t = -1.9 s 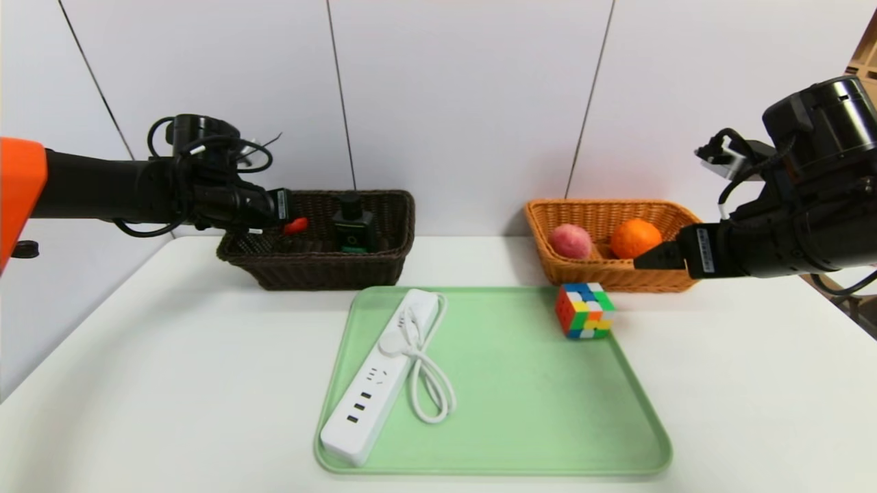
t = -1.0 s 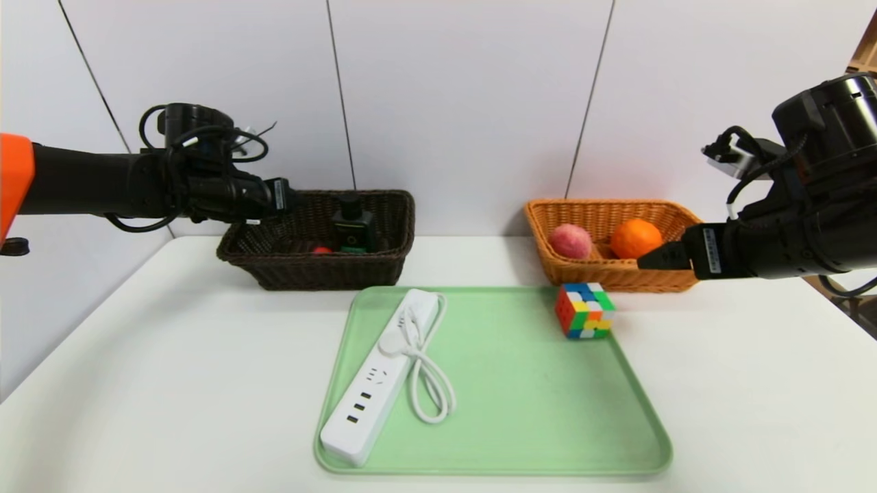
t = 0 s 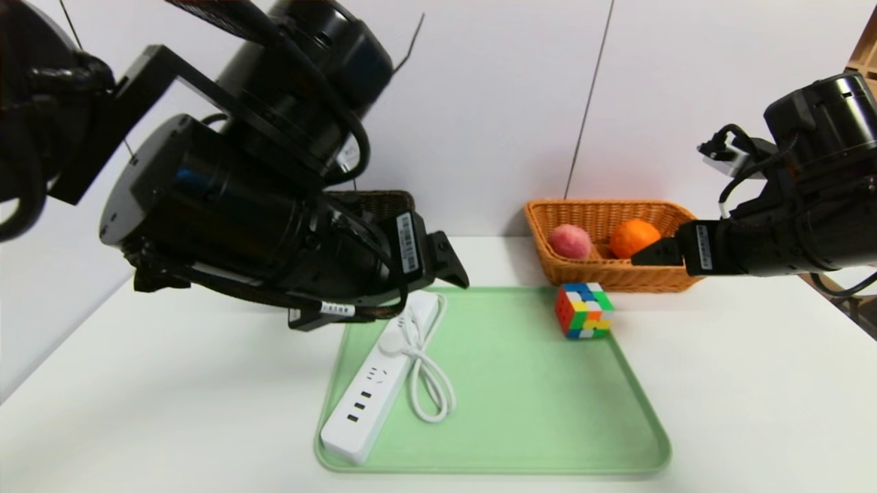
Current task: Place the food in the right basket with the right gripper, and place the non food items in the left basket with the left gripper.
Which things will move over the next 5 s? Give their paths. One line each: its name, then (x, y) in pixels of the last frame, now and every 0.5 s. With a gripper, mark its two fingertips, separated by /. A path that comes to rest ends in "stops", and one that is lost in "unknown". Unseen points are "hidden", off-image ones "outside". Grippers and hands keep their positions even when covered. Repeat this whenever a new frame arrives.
white power strip: (388, 375) (388, 375) (388, 375) (388, 375) (388, 375) (388, 375) (394, 375) (398, 370) (412, 356) (431, 338) (446, 300)
robot's left gripper: (372, 311)/(457, 279) (416, 389)/(505, 354) (436, 398)/(512, 361) (429, 393)/(501, 362) (427, 389)/(496, 361) (427, 392)/(496, 365) (442, 389)/(482, 373) (459, 383)/(462, 382) (457, 380)/(460, 379) (482, 361)/(485, 359) (475, 302)/(478, 300)
robot's right gripper: (646, 268)/(720, 266) (622, 261)/(693, 269) (631, 260)/(702, 270) (636, 262)/(706, 273) (640, 265)/(710, 277) (646, 264)/(715, 277) (651, 258)/(720, 272) (656, 255)/(725, 270) (662, 252)/(732, 267) (665, 252)/(736, 268) (668, 256)/(739, 270)

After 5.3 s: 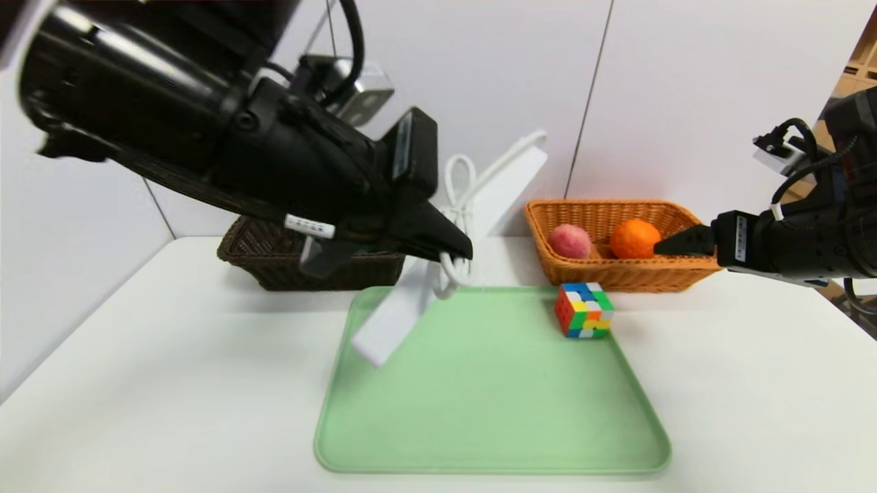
white power strip: (448, 249) (326, 150) (243, 158) (223, 176) (230, 180) (238, 182) (248, 186) (257, 193) (265, 200) (274, 208) (272, 213)
robot's left gripper: (458, 248)/(461, 245) (301, 138)/(303, 137) (185, 154)/(188, 155) (167, 160)/(170, 162) (182, 170)/(183, 172) (194, 167)/(196, 169) (209, 171)/(211, 173) (231, 182)/(232, 184) (246, 191)/(247, 193) (249, 194)/(250, 196) (242, 176)/(258, 207)
robot's right gripper: (669, 258)/(740, 272) (668, 267)/(740, 281) (672, 271)/(745, 286) (675, 277)/(748, 292) (674, 286)/(748, 301) (674, 291)/(748, 305) (674, 291)/(748, 305) (675, 289)/(749, 304) (682, 286)/(756, 301) stops

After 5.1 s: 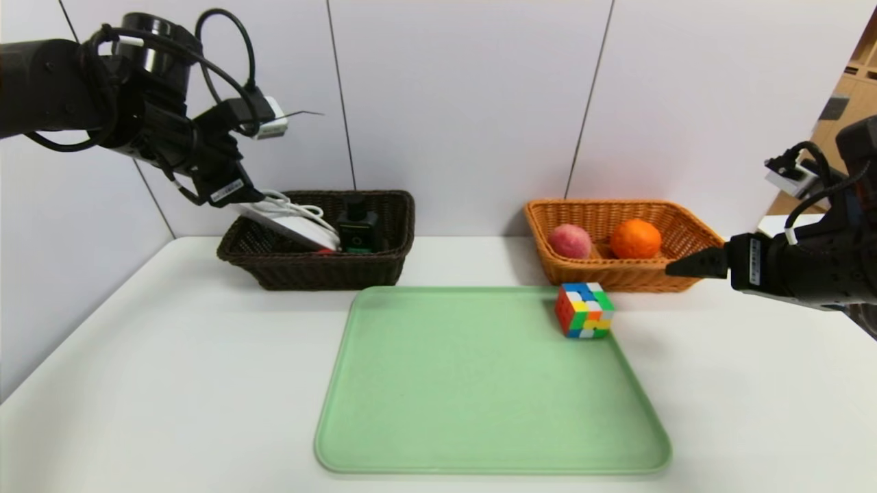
Rubik's cube: (584, 311) (584, 311) (584, 311) (584, 311) (584, 311) (584, 311) (580, 311) (566, 311) (532, 293) (452, 168) (401, 175)
robot's left gripper: (237, 160)/(259, 195) (203, 166)/(260, 191) (135, 258)/(207, 254) (89, 281)/(161, 282) (88, 293)/(161, 296) (89, 298)/(162, 302) (92, 290)/(166, 293) (94, 290)/(168, 292) (94, 291)/(169, 293) (93, 290)/(168, 291) (79, 310)/(153, 315)
robot's right gripper: (681, 280)/(755, 295) (643, 263)/(718, 270) (595, 271)/(668, 270) (575, 301)/(646, 297) (560, 312)/(628, 310) (553, 311)/(618, 310) (561, 309)/(597, 309) (560, 311)/(594, 312) (522, 295)/(554, 301) (442, 155)/(468, 166) (373, 159)/(399, 165)

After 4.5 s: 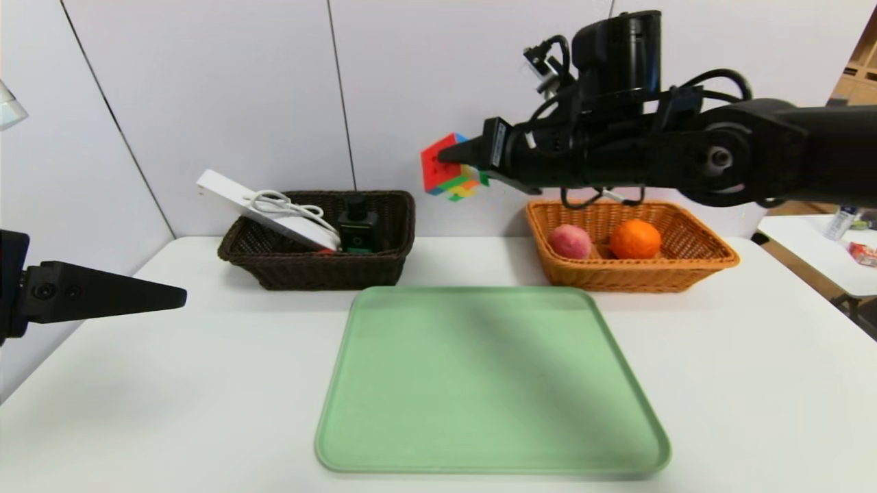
Rubik's cube: (455, 167) (404, 175) (376, 185) (379, 196) (379, 210) (381, 230) stops
robot's left gripper: (94, 289)/(168, 291) (81, 307)/(155, 312) (53, 357)/(126, 373) (41, 368)/(112, 388) (40, 371)/(111, 391) (44, 377)/(115, 397) (28, 325)/(102, 336) outside/(52, 273) outside outside outside
robot's right gripper: (448, 162)/(474, 173) (375, 157)/(402, 163) (365, 189)/(391, 187) (367, 193)/(393, 192) (360, 196)/(396, 193) (356, 193)/(401, 189) (393, 132)/(448, 130) (533, 174)/(595, 161) (763, 242)/(860, 230) outside outside

